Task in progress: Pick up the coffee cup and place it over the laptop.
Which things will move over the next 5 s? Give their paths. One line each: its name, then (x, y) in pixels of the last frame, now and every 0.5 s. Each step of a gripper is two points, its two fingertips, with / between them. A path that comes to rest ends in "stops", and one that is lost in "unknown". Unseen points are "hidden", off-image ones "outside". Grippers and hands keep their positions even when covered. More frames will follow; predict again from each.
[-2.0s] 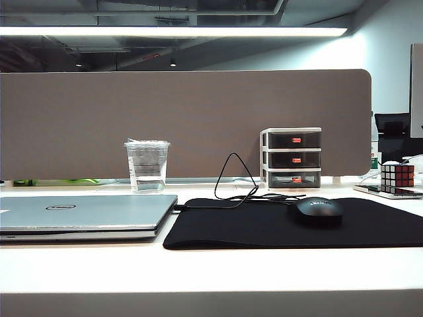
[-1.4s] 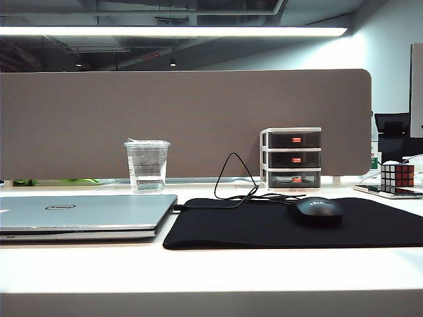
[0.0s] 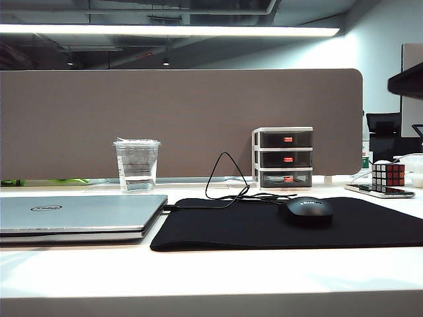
robot's left gripper: outside (53, 86)/(61, 84) (91, 107)/(124, 101) (108, 133)/(137, 128) (84, 132)/(118, 129) (84, 163)/(114, 161) (93, 160)/(123, 157) (112, 160)/(137, 159) (120, 163)/(143, 164) (127, 165)/(149, 165) (138, 161)/(159, 161)
robot's right gripper: (400, 83)/(400, 83) (372, 80)/(372, 80) (365, 81)/(365, 81) (365, 81)/(365, 81) (365, 89)/(365, 89) (366, 94)/(366, 94) stops

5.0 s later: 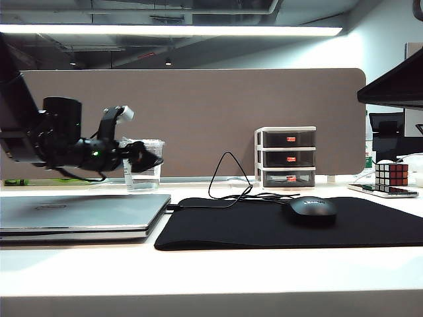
clear plastic lidded cup: (141, 165) (145, 164) (145, 164) (143, 156) (126, 127) (103, 126) (88, 146) (74, 146) (69, 156) (73, 163) (79, 164)
robot's left gripper: (137, 161)/(159, 161) (141, 165)/(163, 165) (142, 165)/(162, 165) (146, 158)/(157, 156) (132, 124)/(143, 121) (109, 127)/(121, 124) (95, 147)/(108, 144) (80, 145)/(95, 144) (75, 153)/(89, 153) (75, 162)/(94, 161) (75, 160)/(99, 156)
robot's right gripper: (366, 95)/(366, 95) (366, 95)/(366, 95) (365, 95)/(365, 95) (365, 94)/(365, 94) (364, 76)/(364, 76) (364, 72)/(364, 72) (364, 74)/(364, 74) (362, 73)/(362, 73) (362, 72)/(362, 72) (362, 72)/(362, 72) (363, 69)/(363, 69)

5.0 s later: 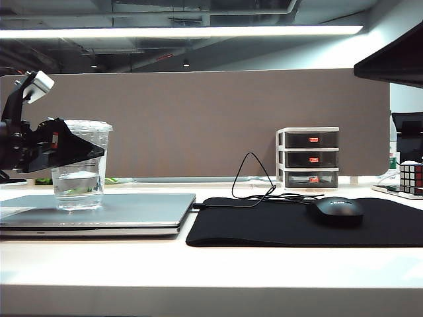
robot's left gripper: (75, 160)/(100, 156) (75, 156)/(99, 150) (82, 153)/(105, 157) (62, 141)/(86, 142) (12, 151)/(47, 149) outside/(7, 58) outside outside outside outside outside
robot's right gripper: (363, 69)/(363, 69) (366, 56)/(366, 56) (364, 57)/(364, 57) (361, 59)/(361, 59) (359, 55)/(359, 55) (367, 60)/(367, 60) (408, 73)/(408, 73) outside outside outside outside

